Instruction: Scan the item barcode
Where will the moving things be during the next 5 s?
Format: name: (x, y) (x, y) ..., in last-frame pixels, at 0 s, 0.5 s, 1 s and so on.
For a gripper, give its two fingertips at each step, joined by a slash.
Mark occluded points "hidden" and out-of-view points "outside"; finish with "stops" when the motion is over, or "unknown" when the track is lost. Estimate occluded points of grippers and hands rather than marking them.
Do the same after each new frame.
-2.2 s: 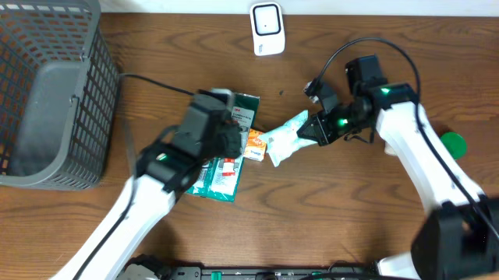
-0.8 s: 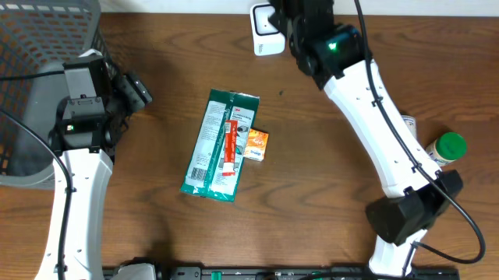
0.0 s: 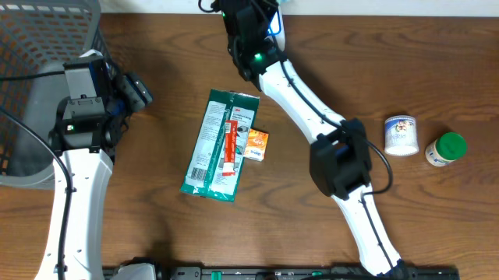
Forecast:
mint green wipes packet: hidden (273, 20) (270, 13) hidden hidden (340, 138) (352, 123) (356, 120) (355, 123) (360, 123) (366, 122)
robot's right gripper: outside (270, 25)/(270, 24) (267, 14)/(267, 14) (278, 1)/(278, 0) (350, 83)/(350, 83) (345, 124)/(346, 123) (346, 116)/(375, 94) (340, 86)/(340, 86) (336, 125)/(341, 125) (344, 107)/(348, 108) (346, 121)/(346, 121)

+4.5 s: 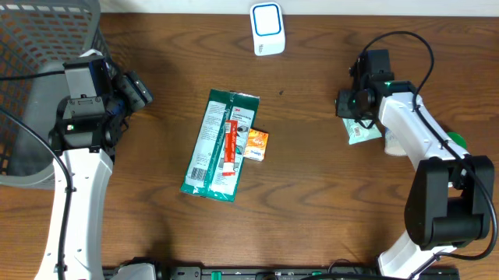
mint green wipes packet: (360, 123) (366, 122) (372, 121) (378, 117) stops
small orange pack: (256, 145) (256, 145) (256, 145) (256, 145) (256, 145) (256, 145) (256, 145) (260, 143) (270, 140) (281, 137) (282, 130)
white tub with blue label: (401, 135) (409, 137) (416, 139) stops
robot's right gripper: (344, 107)/(348, 108) (346, 121)/(346, 121) (338, 119)/(348, 120) (274, 127)/(292, 131) (258, 140)/(272, 143) (260, 147)/(266, 149) (262, 147)/(263, 147) (261, 150)/(261, 150) (265, 131)/(265, 131) (291, 135)/(291, 135) (291, 131)/(291, 131)

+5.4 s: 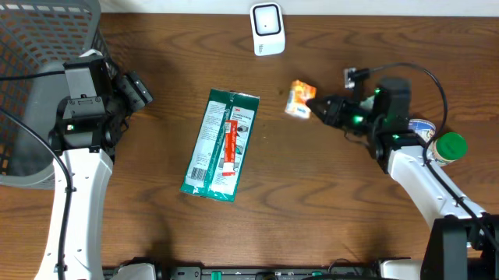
small orange pack: (300, 100) (359, 61) hidden hidden hidden hidden (346, 114) (388, 138) stops
robot's right gripper: (309, 103)/(309, 103) (370, 59)/(370, 59) outside (281, 21)/(281, 21) (276, 13)/(276, 13) (291, 23)/(291, 23) (339, 86)/(339, 86) (388, 131)/(399, 131) (369, 119)/(403, 120) (287, 96)/(306, 99) (222, 151)/(238, 150)

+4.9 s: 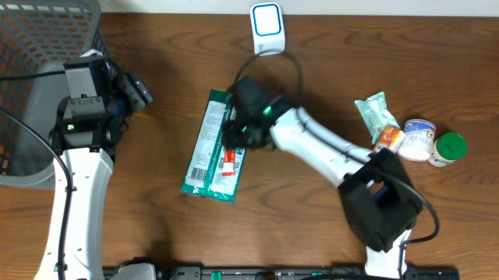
red stick sachet: (230, 148) (230, 148) (235, 149) (235, 149) (232, 149) (231, 149) (227, 154) (241, 154) (270, 165) (290, 149) (323, 70)
robot's right gripper: (224, 141)/(242, 140) (226, 148)/(240, 149) (232, 153)/(236, 153) (235, 153)/(242, 153) (239, 150)/(244, 150) (229, 154)/(237, 152) (229, 158)/(229, 158) (243, 156)/(243, 156) (282, 169)/(282, 169) (289, 165)/(289, 165) (342, 60)/(342, 60)

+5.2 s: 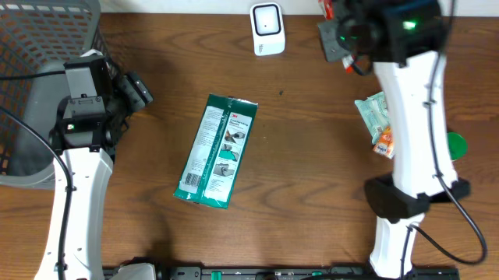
red stick sachet: (337, 33) hidden (274, 28) (272, 36) (283, 35) (278, 37) (281, 37) (309, 56) (310, 123) (320, 150) (336, 149)
robot's right gripper: (338, 34)/(338, 34) (275, 9)/(275, 9) (275, 33)/(275, 33) (269, 42)/(269, 42) (287, 38)/(287, 38) (279, 41)/(279, 41) (281, 39)/(281, 39) (323, 44)/(323, 44) (325, 95)/(328, 95) (301, 154)/(301, 154) (340, 157)/(340, 157)

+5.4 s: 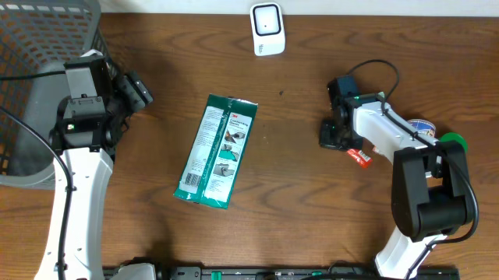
red stick sachet: (349, 148) (356, 141) hidden (356, 140) (356, 140) (356, 140) hidden (356, 140) hidden hidden (356, 140)
green 3M gloves package: (217, 151) (217, 151) (217, 151) (220, 151) (222, 148) (225, 149) (250, 133) (268, 130) (314, 133) hidden hidden
robot's left gripper: (108, 100)/(138, 82) (111, 106)/(141, 88) (172, 140)/(176, 139) (183, 162)/(187, 161) (199, 164)/(203, 164) (199, 164)/(203, 164) (183, 133)/(191, 131) (153, 126)/(175, 120) (120, 124)/(151, 111) stops
robot's right gripper: (334, 145)/(336, 145) (297, 129)/(322, 133) (265, 133)/(286, 134) (232, 157)/(251, 159) (218, 158)/(230, 156) (223, 169)/(225, 168) (251, 149)/(251, 149) (278, 151)/(278, 151) (303, 137)/(303, 137) (376, 94)/(376, 94) (330, 26)/(330, 26)

